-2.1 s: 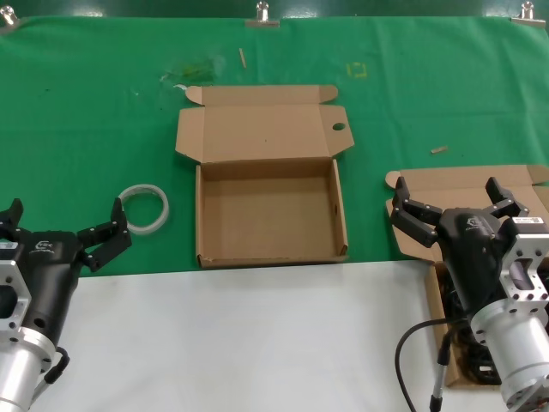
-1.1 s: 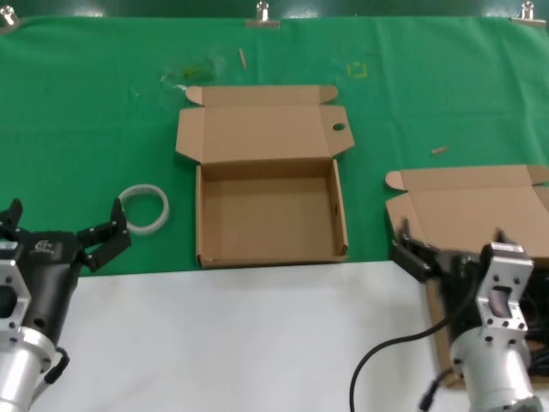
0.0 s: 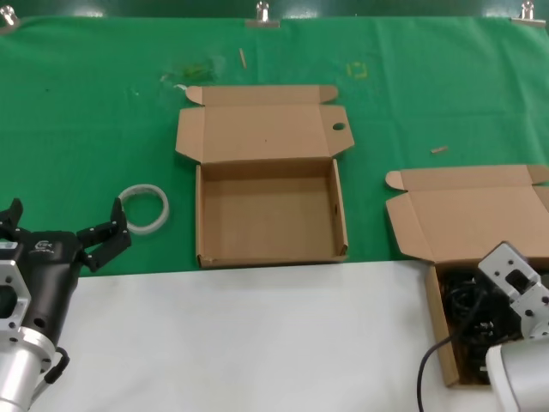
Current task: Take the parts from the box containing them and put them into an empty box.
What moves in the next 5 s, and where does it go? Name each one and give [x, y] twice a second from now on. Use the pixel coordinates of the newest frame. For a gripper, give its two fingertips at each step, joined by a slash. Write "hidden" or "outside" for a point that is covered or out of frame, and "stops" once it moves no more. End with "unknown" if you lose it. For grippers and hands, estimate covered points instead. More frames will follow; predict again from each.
bundled black power cord: [510, 294] [510, 294] [510, 294] [510, 294] [510, 294] [510, 294] [522, 292] [474, 259] [409, 219] [350, 191] [297, 183]
robot's right gripper: [513, 302]/outside outside outside outside outside outside outside outside [464, 214]/[479, 197] [357, 196]/[371, 180] [341, 200]/[354, 184]

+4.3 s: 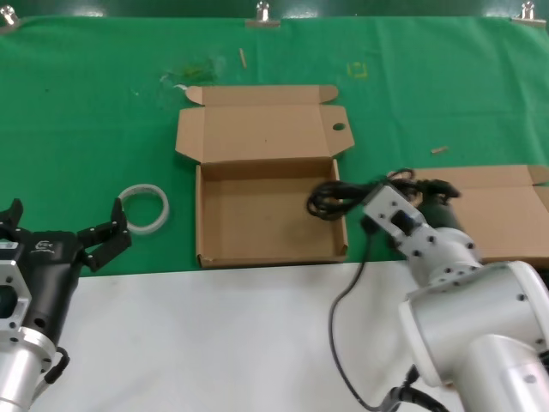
bundled black power cord: [371, 195] [318, 186] [265, 178] [258, 178] [281, 185] [279, 185] [270, 186] [267, 188] [273, 191] [279, 194] [281, 196]
robot's right gripper: [396, 202]/[411, 186] [339, 197]/[352, 181] [313, 189]/[327, 173] [241, 176]/[255, 160] [314, 189]/[327, 173] [308, 189]/[322, 173] [297, 192]/[311, 176] [296, 192]/[311, 175] [294, 197]/[318, 171] [291, 201]/[337, 160] [305, 186]/[374, 150]

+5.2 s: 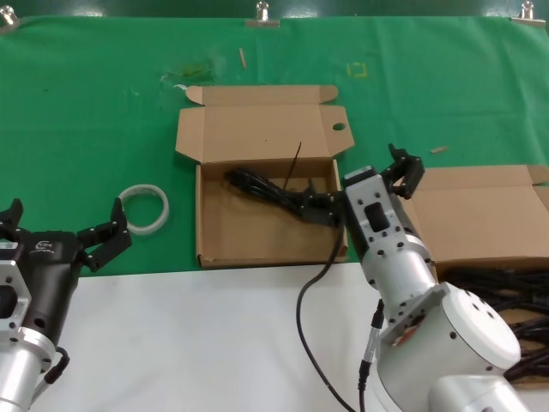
robot's right gripper: [312, 181]/[389, 149] [338, 169]/[423, 152] [365, 167]/[453, 162] [392, 176]/[478, 180] [397, 179]/[482, 184] stops

